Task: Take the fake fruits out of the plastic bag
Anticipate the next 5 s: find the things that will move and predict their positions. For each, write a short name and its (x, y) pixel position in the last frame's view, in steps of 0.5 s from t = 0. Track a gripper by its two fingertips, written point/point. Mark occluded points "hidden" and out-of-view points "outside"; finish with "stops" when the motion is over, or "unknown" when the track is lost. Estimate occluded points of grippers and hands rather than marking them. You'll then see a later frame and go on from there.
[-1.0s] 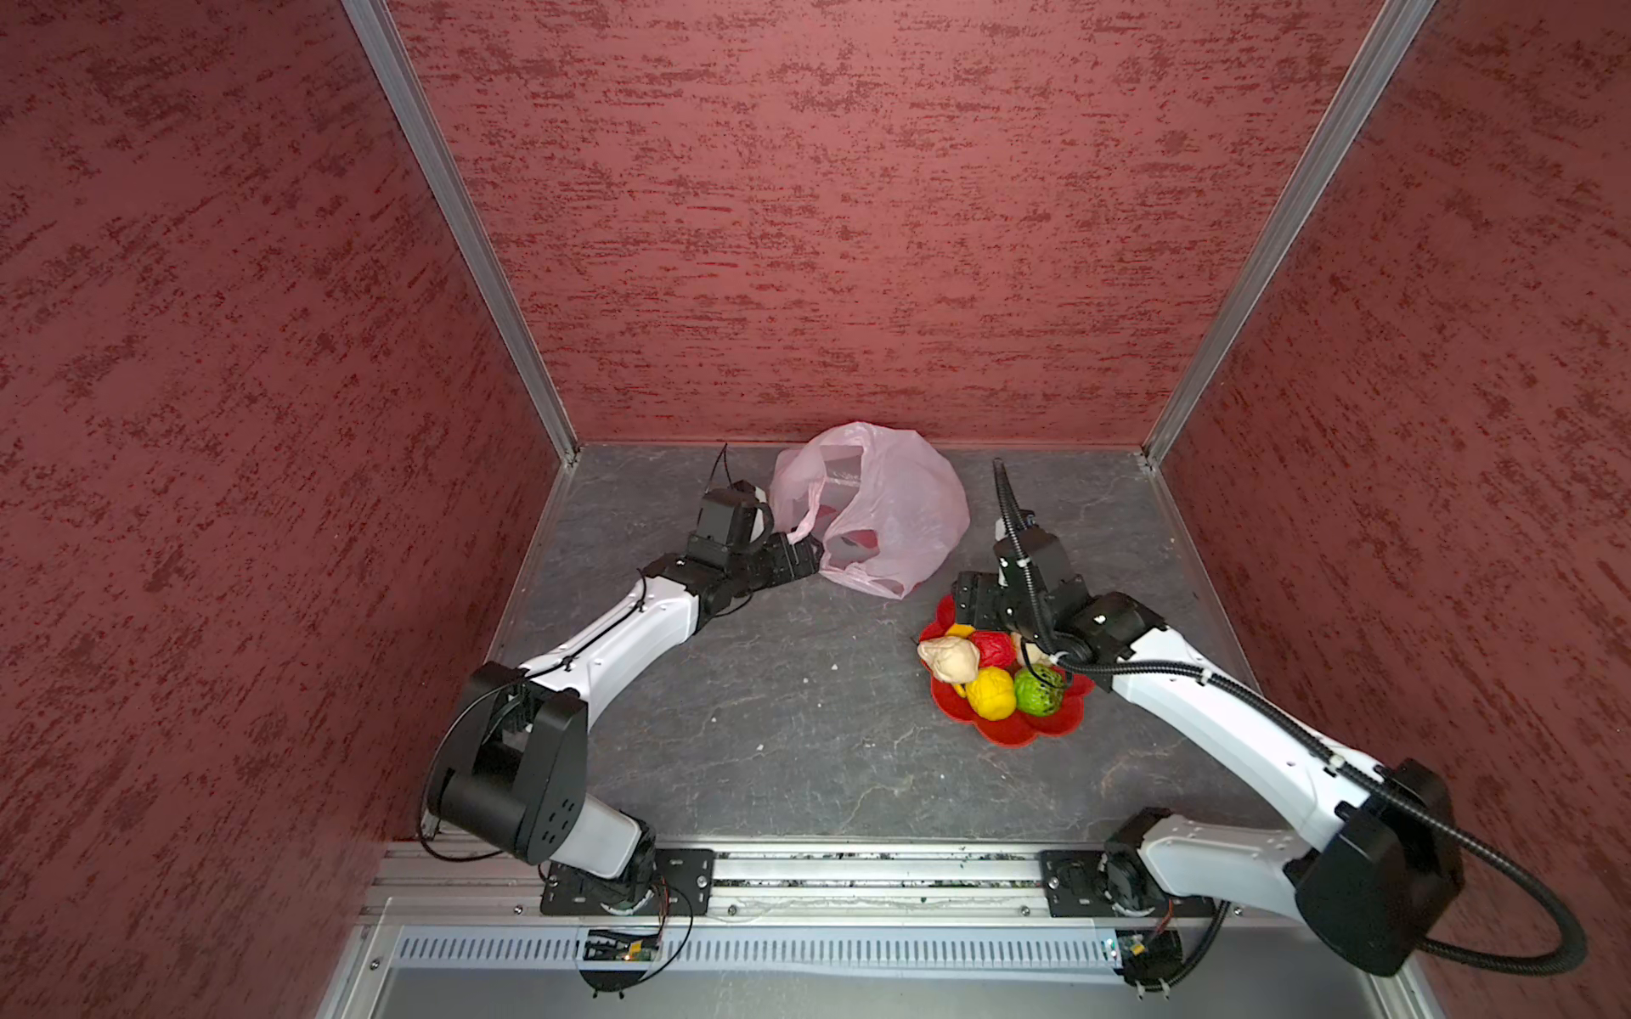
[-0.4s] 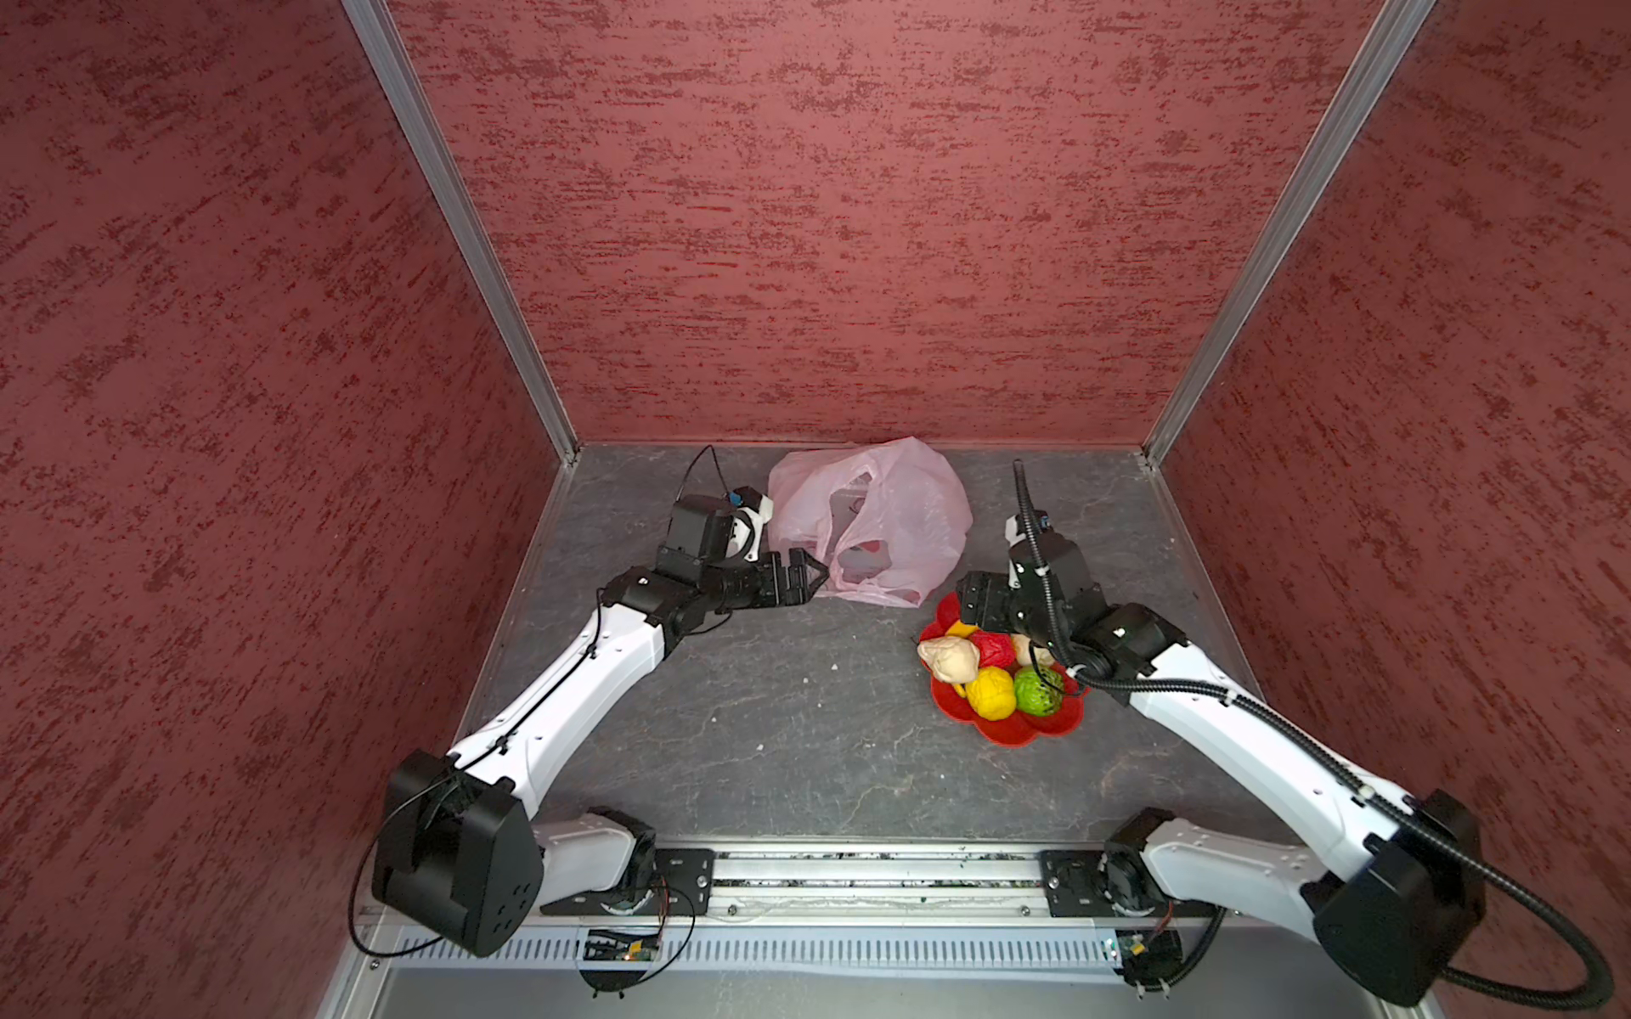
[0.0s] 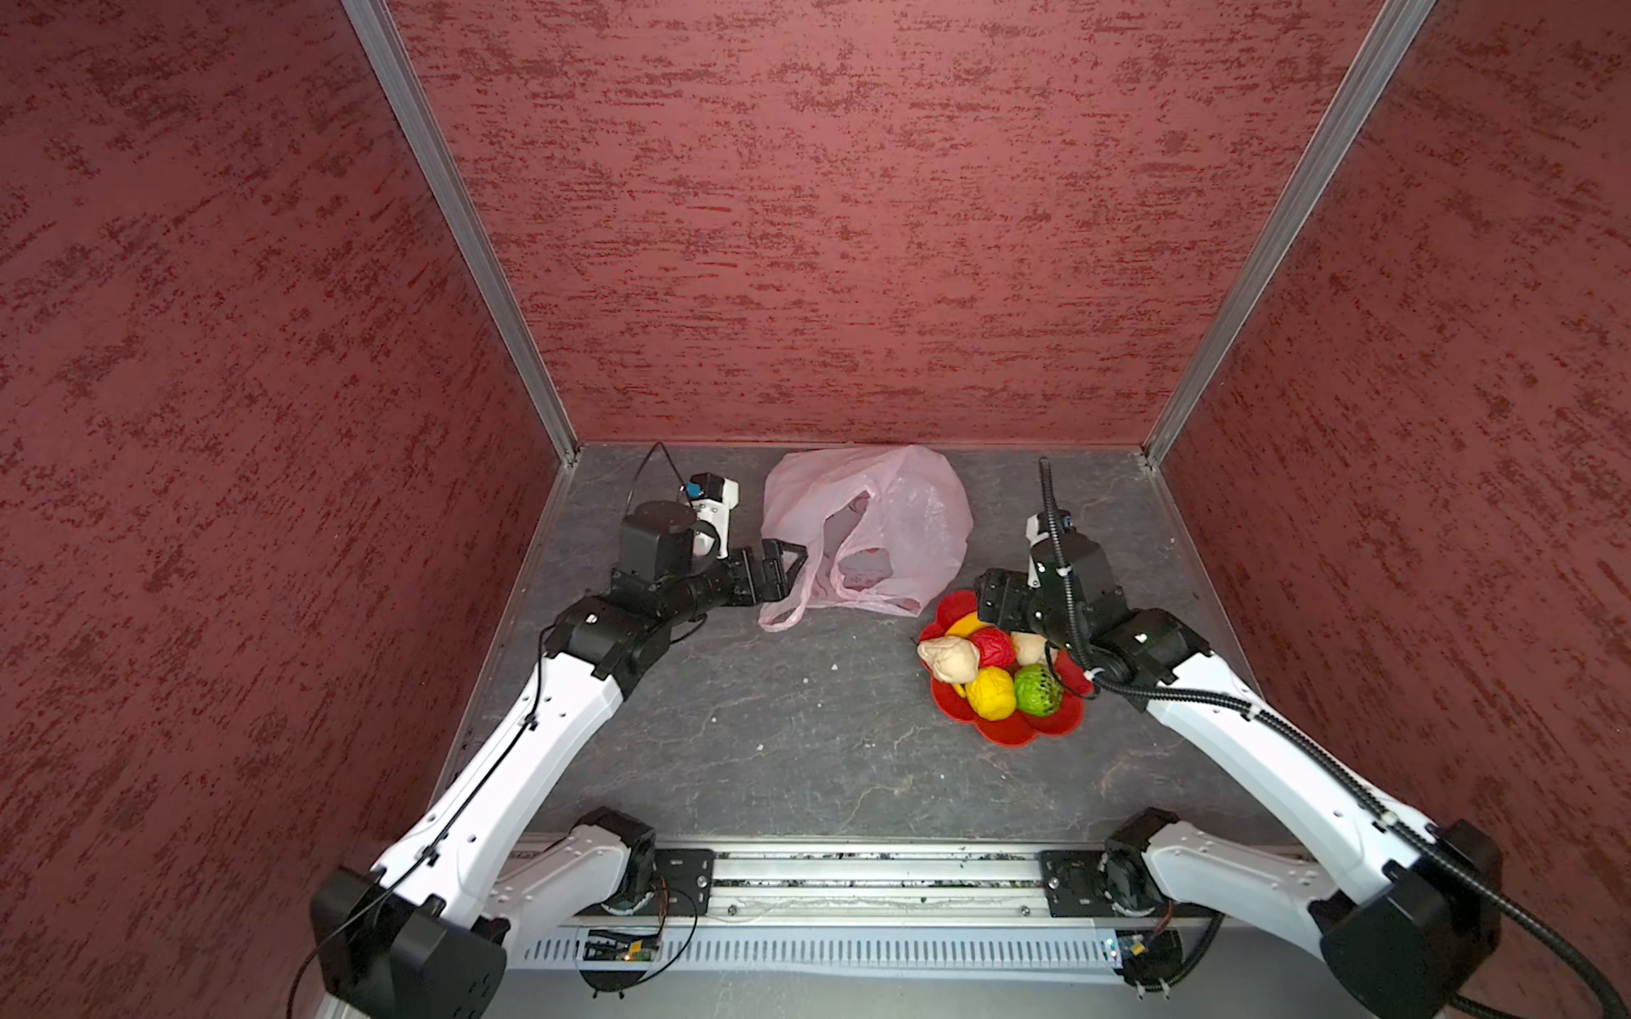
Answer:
pink plastic bag: (866, 527) (866, 527) (864, 527) (856, 521) (813, 507) (806, 511) stops
red flower-shaped bowl: (1007, 665) (1007, 665) (1007, 665) (1007, 665) (1007, 665) (997, 666) (984, 667) (944, 677) (907, 685) stops
yellow banana: (991, 616) (991, 616) (991, 616) (991, 616) (991, 616) (982, 618) (969, 619) (931, 628) (897, 637) stops
cream pear-shaped fruit: (948, 657) (948, 657) (948, 657) (948, 657) (948, 657) (938, 659) (926, 662) (886, 672) (849, 680) stops
red fruit: (994, 650) (994, 650) (994, 650) (994, 650) (994, 650) (984, 652) (972, 655) (931, 664) (894, 673) stops
beige round fruit: (1032, 642) (1032, 642) (1032, 642) (1032, 642) (1032, 642) (1022, 644) (1010, 647) (972, 655) (938, 662) stops
yellow lemon: (991, 693) (991, 693) (991, 693) (991, 693) (991, 693) (980, 695) (967, 698) (926, 707) (889, 716) stops
green speckled fruit: (1037, 690) (1037, 690) (1037, 690) (1037, 690) (1037, 690) (1027, 693) (1015, 695) (975, 705) (938, 713) stops
robot's left gripper: (747, 554)/(802, 551) (792, 579)/(839, 582) (924, 557)/(964, 567) (870, 539)/(907, 539) (839, 540)/(874, 534) (865, 511)/(901, 506) (832, 512)/(868, 505) (767, 514)/(804, 503) (679, 537)/(726, 514) (608, 585)/(661, 552) (592, 605)/(651, 579)
robot's right gripper: (977, 583)/(1029, 589) (1046, 603)/(1066, 611) (1077, 621)/(1096, 631) (1083, 626)/(1101, 637) (1091, 638)/(1107, 648) (1083, 639)/(1096, 645) (1056, 639)/(1069, 645) (1001, 649)/(1013, 654) (984, 645)/(1007, 652) (1035, 567)/(1092, 590) (1070, 570)/(1132, 590)

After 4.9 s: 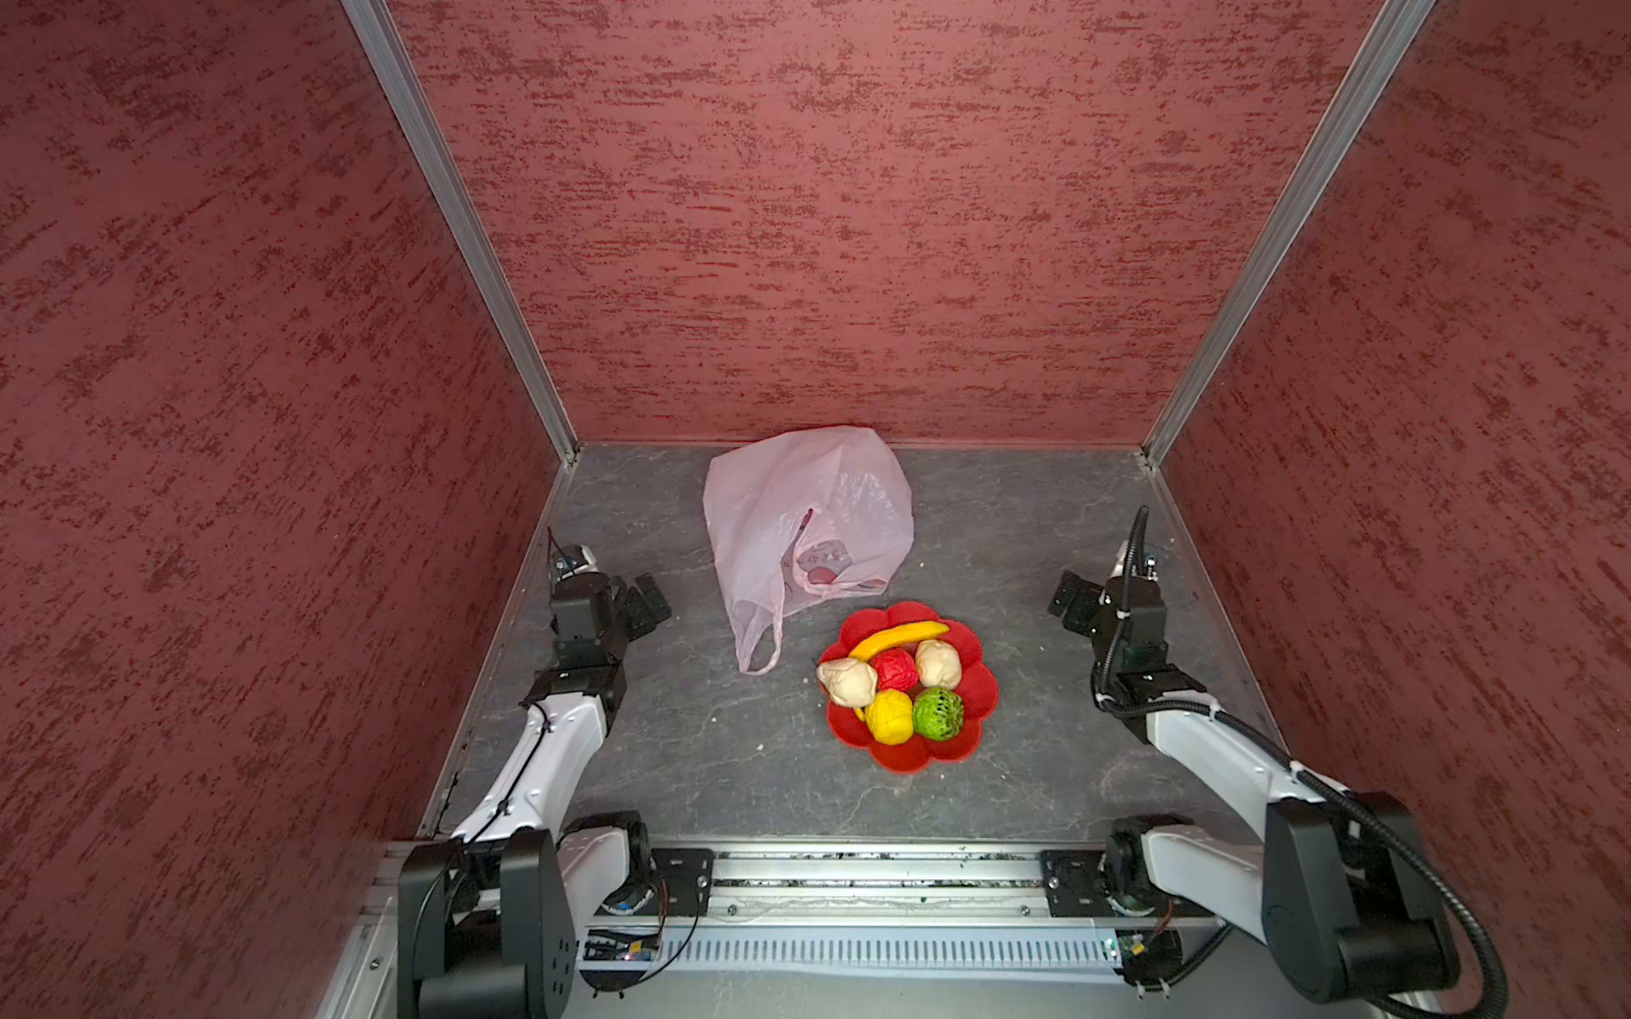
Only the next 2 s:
robot's left gripper: (592, 605)/(650, 578) (602, 581)/(661, 565) (621, 581)/(681, 572) (626, 563)/(687, 555) (625, 564)/(686, 556)

